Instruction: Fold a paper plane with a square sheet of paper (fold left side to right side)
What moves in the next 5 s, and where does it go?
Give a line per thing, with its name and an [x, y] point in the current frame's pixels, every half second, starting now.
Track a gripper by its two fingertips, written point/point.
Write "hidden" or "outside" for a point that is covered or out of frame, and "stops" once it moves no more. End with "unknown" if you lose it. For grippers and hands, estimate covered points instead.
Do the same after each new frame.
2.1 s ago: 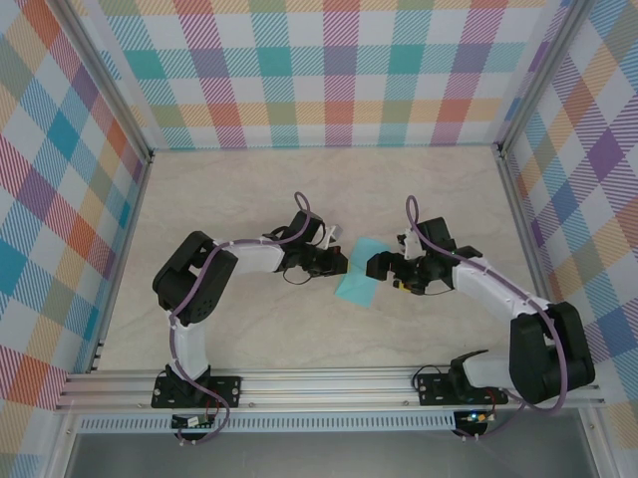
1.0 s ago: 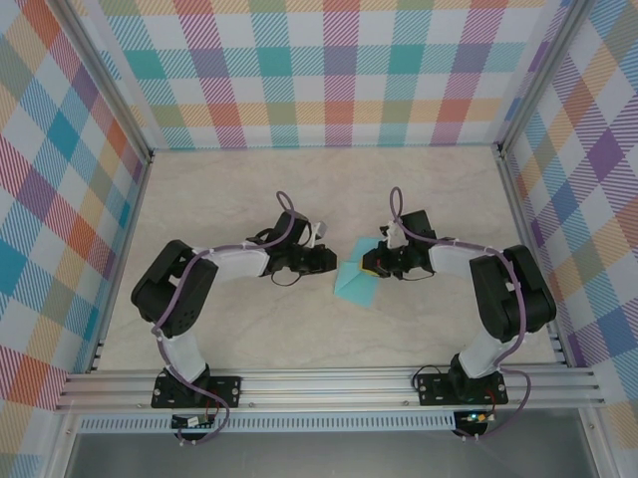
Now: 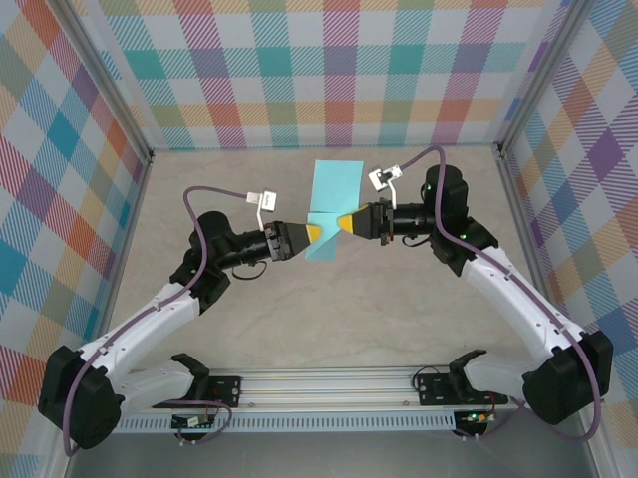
light blue paper sheet: [332, 207] [333, 211] [327, 222] [314, 242] [309, 267] [314, 278] [318, 279] stops
robot's left gripper: [314, 229]/[320, 231] [320, 232]/[321, 234] [320, 238]/[320, 238] [292, 269]/[292, 269] [311, 282]/[311, 282] [325, 292]/[326, 292] [329, 284]/[350, 287] [282, 269]/[309, 261] [282, 270]/[304, 261] [288, 278]/[309, 269] [297, 281]/[314, 274]
robot's right gripper: [340, 221]/[340, 221] [339, 223]/[339, 222] [351, 227]/[363, 220] [411, 242]/[452, 241] [441, 247]/[486, 252] [443, 255]/[488, 259] [428, 258]/[470, 259] [355, 260]/[380, 264] [320, 245]/[339, 250] [318, 248]/[336, 253] [319, 250]/[335, 252]

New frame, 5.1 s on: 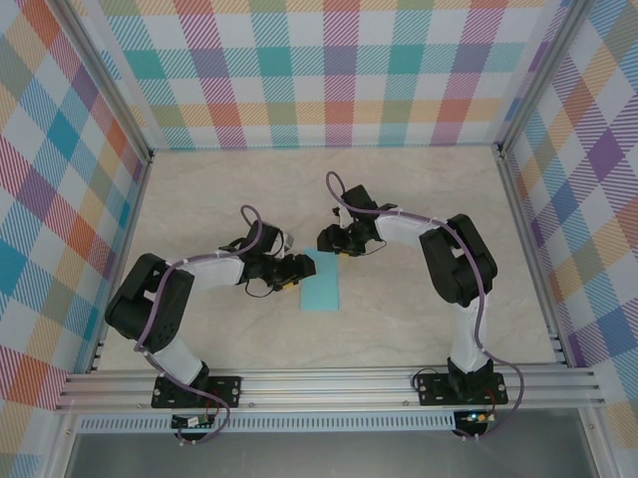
robot's left gripper: [298, 281]/[315, 274] [304, 282]/[315, 277] [307, 281]/[309, 280] [310, 280]/[310, 280] [310, 282]/[310, 282] [310, 282]/[310, 282] [304, 284]/[311, 280] [302, 266]/[310, 263] [325, 267]/[328, 266] stops
robot's right gripper: [320, 250]/[335, 252] [320, 250]/[335, 252] [319, 248]/[336, 251] [326, 277]/[350, 262] [315, 329]/[331, 301] [304, 312]/[312, 296] [312, 307]/[312, 307] [315, 308]/[315, 308] [314, 307]/[314, 307] [318, 299]/[318, 299] [331, 288]/[331, 288]

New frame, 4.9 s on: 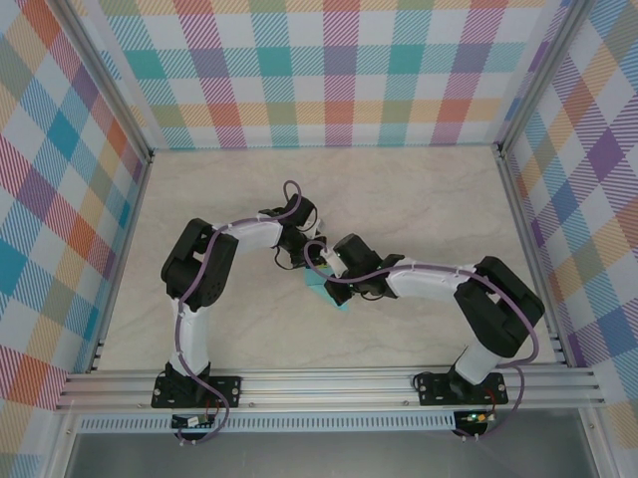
robot's left gripper: [327, 266]/[328, 266] [328, 266]/[328, 266] [328, 266]/[328, 266] [328, 266]/[328, 266] [328, 266]/[328, 266] [329, 266]/[329, 266] [329, 266]/[329, 266] [317, 247]/[323, 245] [303, 265]/[303, 265] [323, 278]/[323, 278] [318, 285]/[318, 285]

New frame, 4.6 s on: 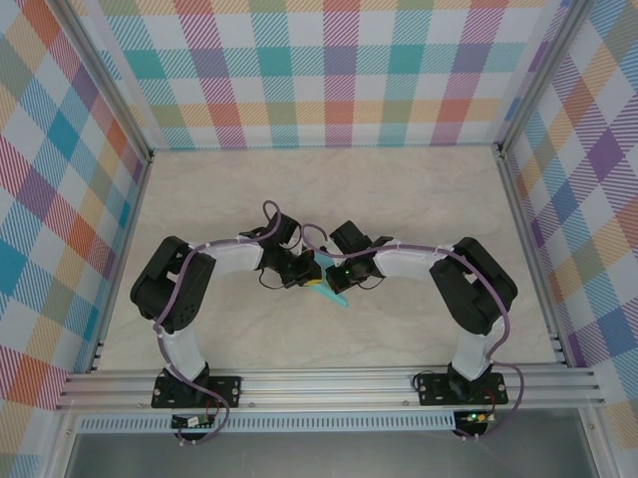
robot's left gripper: [322, 280]/[322, 280] [318, 285]/[318, 285] [318, 285]/[318, 285] [318, 285]/[318, 285] [318, 285]/[318, 285] [318, 285]/[318, 285] [318, 285]/[318, 285] [318, 285]/[318, 285] [318, 285]/[318, 285] [329, 290]/[329, 290] [332, 298]/[332, 298]
robot's right gripper: [331, 284]/[331, 284] [331, 284]/[331, 284] [328, 280]/[337, 276] [327, 299]/[334, 297] [330, 303]/[337, 302] [331, 306]/[338, 305] [341, 308]/[346, 308] [340, 301]/[340, 301] [343, 304]/[343, 304] stops

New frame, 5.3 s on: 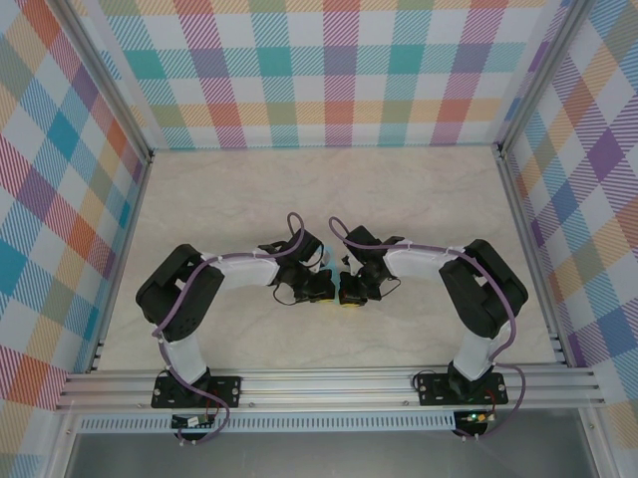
robot's left gripper: [334, 299]/[334, 299] [332, 300]/[332, 300] [323, 294]/[323, 294] [302, 285]/[302, 285] [283, 275]/[290, 272] [303, 280]/[314, 274] [309, 272]/[318, 266] [311, 268]/[320, 261] [312, 264]/[321, 257] [310, 265]/[319, 257] [292, 257]/[306, 246]
robot's right gripper: [344, 304]/[344, 304] [345, 304]/[345, 304] [345, 304]/[345, 304] [344, 304]/[344, 304] [345, 289]/[355, 288] [341, 296]/[359, 289] [324, 306]/[340, 292] [321, 300]/[335, 286] [325, 295]/[335, 285] [330, 294]/[334, 289] [330, 294]/[332, 292]

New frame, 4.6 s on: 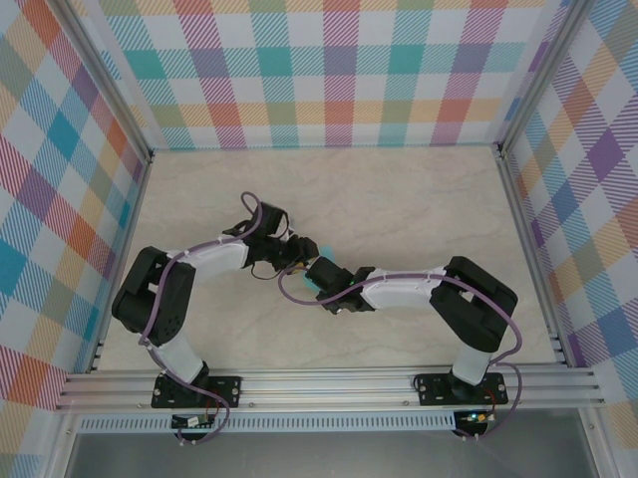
robot's left gripper: [308, 264]/[318, 257] [286, 258]/[301, 247] [297, 280]/[308, 273] [319, 279]/[328, 274] stops
robot's right gripper: [330, 293]/[334, 290] [330, 294]/[332, 293] [335, 295]/[337, 295] [338, 295]/[340, 294] [337, 295]/[339, 295] [335, 292]/[342, 291] [343, 274]/[350, 275] [336, 278]/[342, 280] [339, 280]/[339, 280] stops

